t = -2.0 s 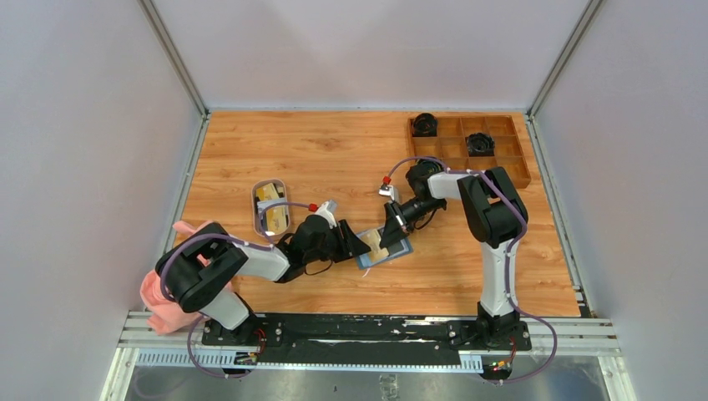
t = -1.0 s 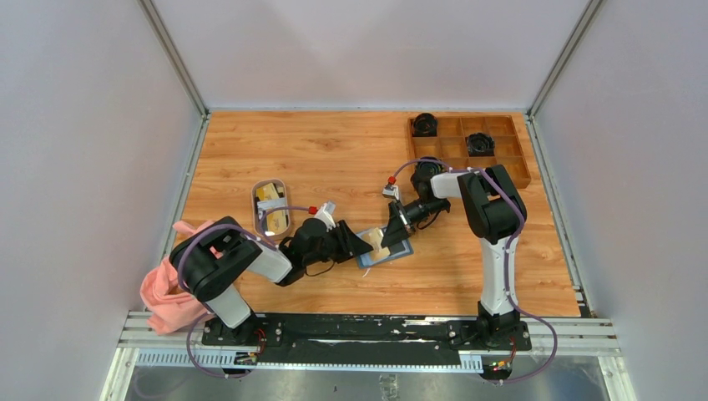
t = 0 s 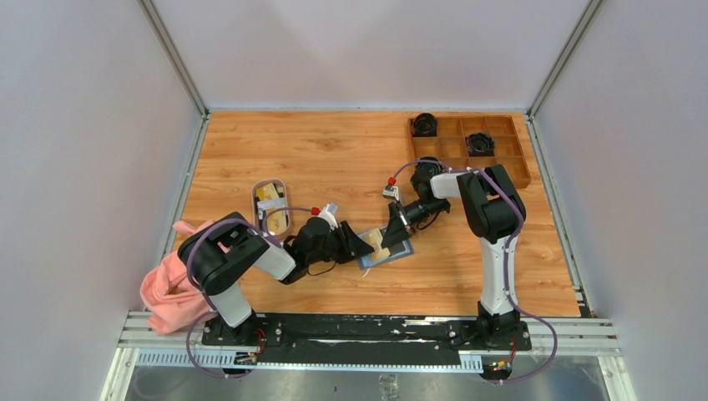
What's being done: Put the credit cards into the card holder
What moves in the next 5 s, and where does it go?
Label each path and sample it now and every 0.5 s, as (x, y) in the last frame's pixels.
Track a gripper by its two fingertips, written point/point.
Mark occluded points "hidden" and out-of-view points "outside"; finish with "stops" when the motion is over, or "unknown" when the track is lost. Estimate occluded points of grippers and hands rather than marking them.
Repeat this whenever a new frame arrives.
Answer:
tan card with dark stripe: (376, 245) (377, 244) (378, 244) (381, 243) (385, 242) (391, 240) stops
robot's left gripper: (368, 251)/(374, 248) (370, 249)/(375, 246) (371, 248)/(375, 245) (376, 242)/(380, 240) (382, 238)/(387, 236) (387, 235)/(392, 233) (383, 235)/(389, 234) (351, 207)/(373, 212) (334, 164)/(360, 166) (312, 144)/(334, 145) (317, 138)/(338, 141)
robot's right gripper: (382, 246)/(382, 246) (382, 243)/(384, 245) (387, 237)/(390, 235) (383, 249)/(383, 249) (389, 238)/(391, 238) (397, 222)/(399, 221) (401, 216)/(403, 213) (416, 210)/(419, 200) (435, 208)/(442, 196) (448, 205)/(456, 195) (448, 205)/(456, 195)

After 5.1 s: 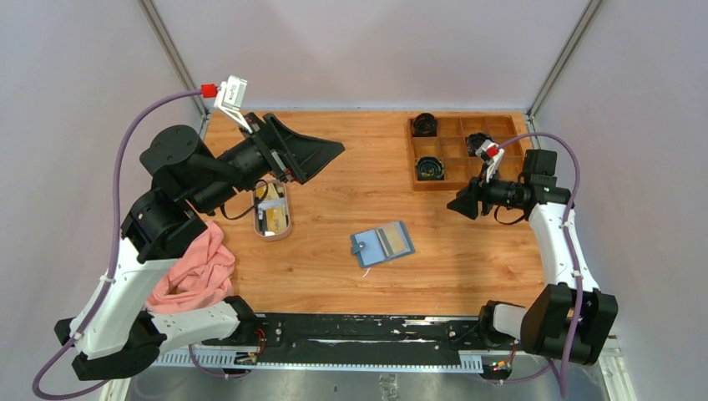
robot's left gripper: (320, 138)/(341, 142) (296, 163)/(329, 172) (276, 185)/(310, 191) (270, 185)/(303, 191) (268, 184)/(302, 190) (267, 190)/(301, 195) (258, 194)/(291, 193) (261, 193)/(293, 192) stops
robot's right gripper: (448, 204)/(456, 195) (447, 204)/(456, 194) (447, 205)/(455, 194) (444, 206)/(452, 195) (440, 208)/(448, 197) (436, 211)/(443, 199) (429, 215)/(436, 203) stops

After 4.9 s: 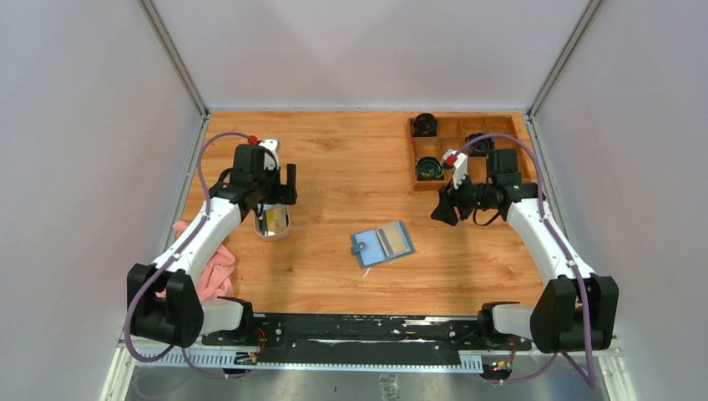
robot's left gripper: (266, 192)/(295, 194) (266, 190)/(281, 190) (264, 203)/(277, 204) (266, 213)/(281, 213) (265, 218)/(283, 216) (268, 221)/(283, 219) (270, 216)/(282, 214) (270, 211)/(282, 207) stops

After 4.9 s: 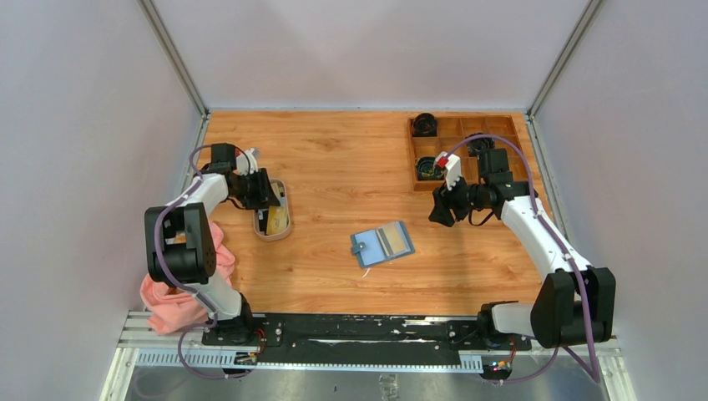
yellow credit card: (275, 218) (275, 218) (273, 207) (279, 203) (324, 220) (352, 235) (355, 231) (362, 226) (374, 224) (378, 223) (381, 222)
robot's left gripper: (271, 206)/(280, 203) (276, 212)/(283, 210) (273, 207)/(273, 207) (273, 197)/(273, 197) (318, 213)/(318, 213) (348, 230)/(348, 230) (347, 222)/(347, 222) (354, 223)/(354, 223) (375, 216)/(375, 216) (376, 213)/(376, 213) (361, 214)/(372, 224)
robot's right gripper: (429, 218)/(438, 207) (429, 218)/(438, 207) (429, 218)/(438, 207) (426, 217)/(434, 206) (417, 227)/(421, 215) (403, 244)/(402, 231) (400, 249)/(398, 235) (397, 245)/(395, 234) (386, 238)/(386, 233) (382, 239)/(382, 239) (385, 242)/(385, 242)

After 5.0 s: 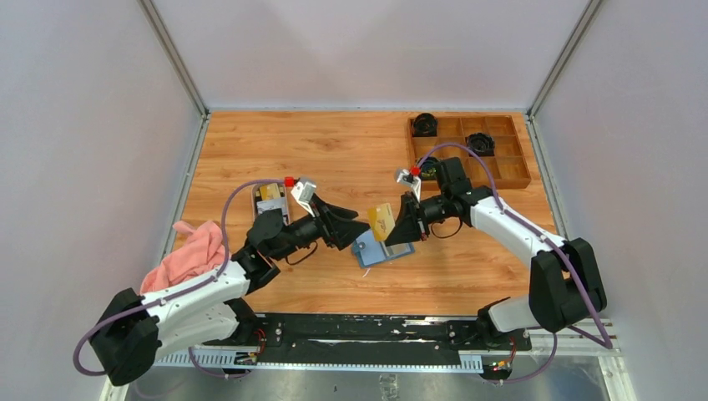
yellow credit card: (382, 222) (377, 238) (377, 238) (370, 247) (363, 257) (364, 259) (365, 262) (367, 259) (371, 251) (374, 245) (373, 245)
robot's left gripper: (358, 212)/(369, 223) (367, 221)/(372, 230) (373, 232)/(375, 236) (365, 244)/(365, 244) (360, 251)/(360, 251) (362, 253)/(362, 253) (362, 254)/(362, 254) (362, 255)/(362, 255) (367, 243)/(367, 243) stops
robot's right gripper: (385, 243)/(385, 243) (382, 258)/(382, 258) (383, 259)/(383, 259) (387, 263)/(384, 251) (402, 251)/(402, 235) stops

